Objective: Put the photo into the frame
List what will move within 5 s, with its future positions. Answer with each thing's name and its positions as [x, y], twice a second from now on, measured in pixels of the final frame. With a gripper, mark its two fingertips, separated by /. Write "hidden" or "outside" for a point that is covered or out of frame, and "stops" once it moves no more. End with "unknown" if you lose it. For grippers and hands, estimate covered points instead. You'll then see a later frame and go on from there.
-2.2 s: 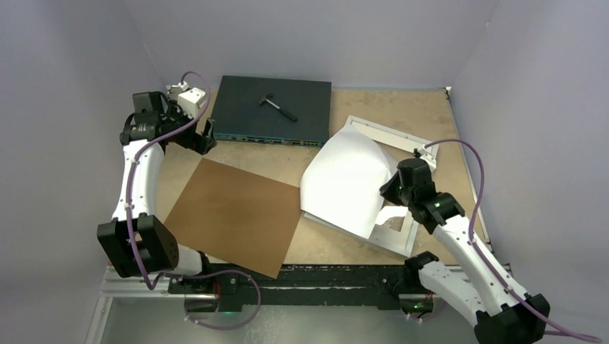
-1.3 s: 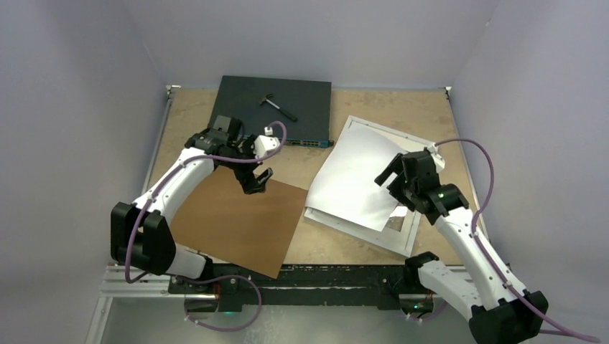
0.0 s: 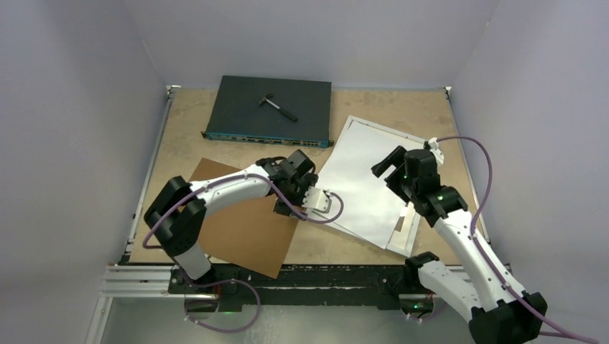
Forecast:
robot's left gripper: [297, 186]/[289, 211] [298, 184]/[288, 208] [306, 186]/[296, 207] [311, 191]/[302, 208] [311, 190]/[303, 205] [311, 190]/[307, 197] [320, 189]/[320, 189] [322, 197]/[322, 198] [323, 203]/[322, 204] [326, 200]/[326, 201] [328, 197]/[326, 206]
robot's right gripper: [374, 167]/[393, 184] [375, 162]/[395, 178] [374, 151]/[393, 167] [377, 146]/[395, 162] [380, 143]/[398, 159] [381, 141]/[399, 156] [382, 140]/[400, 155] stops

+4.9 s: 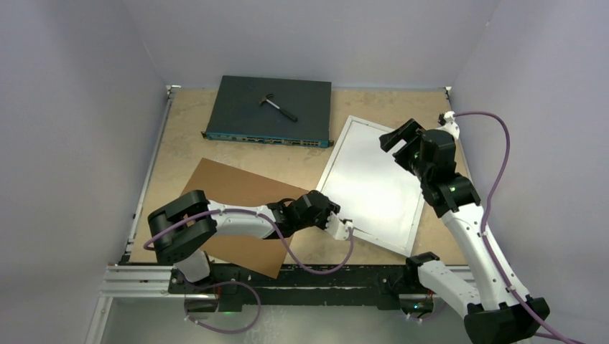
robot's left gripper: [328, 198]/[326, 205] [331, 194]/[323, 219] [324, 175]/[319, 205] [206, 132]/[222, 154] [161, 176]/[175, 186] [167, 179]/[179, 187] [171, 183]/[181, 188] [176, 186]/[182, 190] stops
robot's right gripper: [383, 136]/[402, 151] [382, 136]/[402, 152] [378, 135]/[398, 148] [301, 155]/[323, 157] [273, 193]/[298, 192] [269, 227]/[295, 224] [267, 235]/[292, 234] [266, 230]/[291, 232] [250, 204]/[274, 207] [269, 229]/[296, 229] [269, 238]/[296, 238]

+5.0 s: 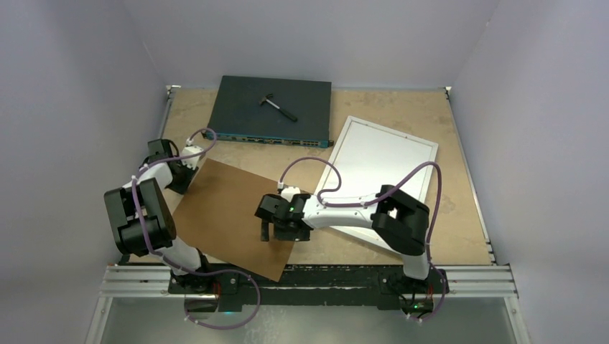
robot's left gripper: [181, 187]/[186, 190] [181, 186]/[185, 188] [181, 186]/[185, 188] [174, 188]/[186, 194] [176, 195]/[182, 198] [177, 193]/[179, 194] [162, 182]/[165, 183] [166, 194]/[169, 195] [175, 196]/[177, 197] [178, 197]/[179, 198] [188, 197]/[189, 197]
robot's right gripper: [269, 239]/[296, 238] [263, 232]/[290, 236] [246, 214]/[274, 219] [273, 239]/[301, 240] [279, 241]/[307, 244] [270, 231]/[296, 238] [269, 227]/[294, 235] [269, 227]/[294, 235] [266, 223]/[291, 232] [265, 221]/[291, 229] [275, 211]/[300, 220]

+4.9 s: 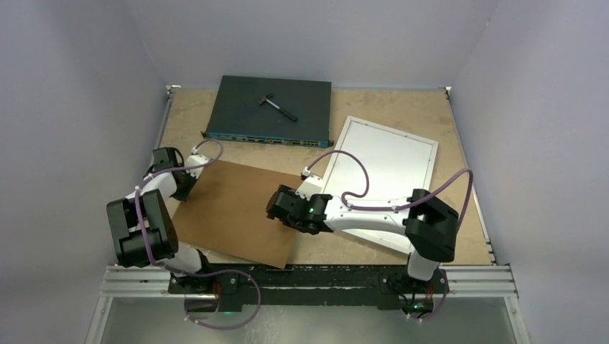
brown backing board: [242, 212] [256, 212] [268, 211] [269, 211] [269, 211] [269, 211] [269, 211] [270, 208] [270, 202] [269, 186] [279, 149]
robot's left gripper: [186, 197]/[187, 197] [204, 194]/[204, 195] [212, 193]/[213, 194] [213, 193]/[213, 194] [213, 194]/[213, 194] [213, 193]/[213, 194] [213, 193]/[213, 194] [213, 193]/[213, 194] [213, 193]/[213, 194] [216, 180]/[220, 183] [223, 100]/[236, 121]
robot's right gripper: [273, 211]/[298, 220] [293, 208]/[317, 220] [307, 198]/[329, 211] [320, 188]/[342, 196] [322, 192]/[339, 197] [321, 195]/[337, 199] [321, 198]/[334, 202] [320, 190]/[331, 195] [319, 188]/[324, 192] [313, 161]/[313, 161] [313, 124]/[313, 124]

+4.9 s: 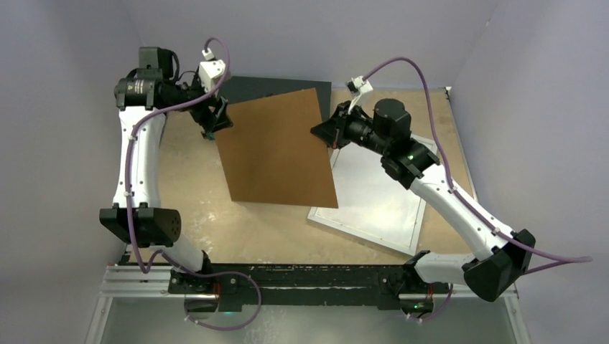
brown backing board: [277, 150] [292, 147] [286, 152] [281, 155] [278, 158] [273, 159] [265, 157] [263, 156] [252, 164] [241, 181] [241, 186]
robot's left gripper: [221, 104]/[233, 123] [223, 108]/[235, 141] [236, 116]/[243, 147] [252, 147]/[252, 157] [251, 146]/[253, 156] [252, 144]/[255, 155] [248, 142]/[252, 153] [248, 139]/[253, 149] [252, 139]/[257, 147] [251, 149]/[255, 158] [249, 161]/[253, 170]
robot's right gripper: [313, 127]/[313, 127] [311, 120]/[311, 120] [308, 130]/[308, 130] [303, 130]/[303, 130] [304, 144]/[316, 118] [302, 147]/[313, 123] [327, 156]/[347, 136] [321, 191]/[337, 176] [306, 191]/[316, 178] [306, 191]/[315, 177] [302, 183]/[310, 162]

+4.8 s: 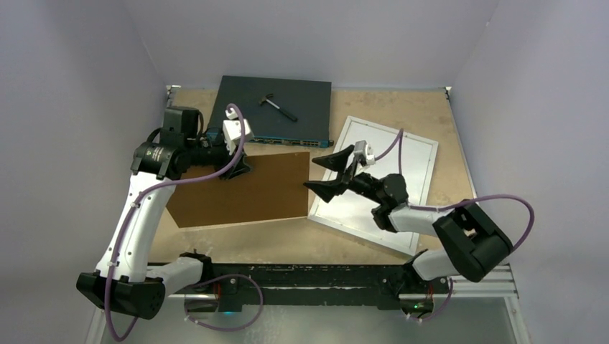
brown backing board: [241, 189] [243, 179] [245, 168] [244, 159] [245, 158] [241, 155] [248, 137] [254, 123] [258, 116] [262, 113] [273, 111]
robot's left gripper: [250, 158]/[253, 167] [249, 162]/[253, 171] [247, 149]/[252, 170] [239, 136]/[242, 154] [234, 147]/[236, 158] [236, 154]/[237, 155] [245, 128]/[246, 129] [245, 108]/[245, 110] [247, 106]/[247, 107] stops
robot's right gripper: [305, 180]/[312, 159] [294, 189]/[299, 169] [291, 179]/[291, 179] [291, 154]/[291, 154] [291, 153]/[291, 153] [290, 158]/[292, 139] [324, 145]/[344, 114] [321, 166]/[329, 144] [300, 147]/[302, 134] [290, 143]/[291, 127] [301, 137]/[301, 131]

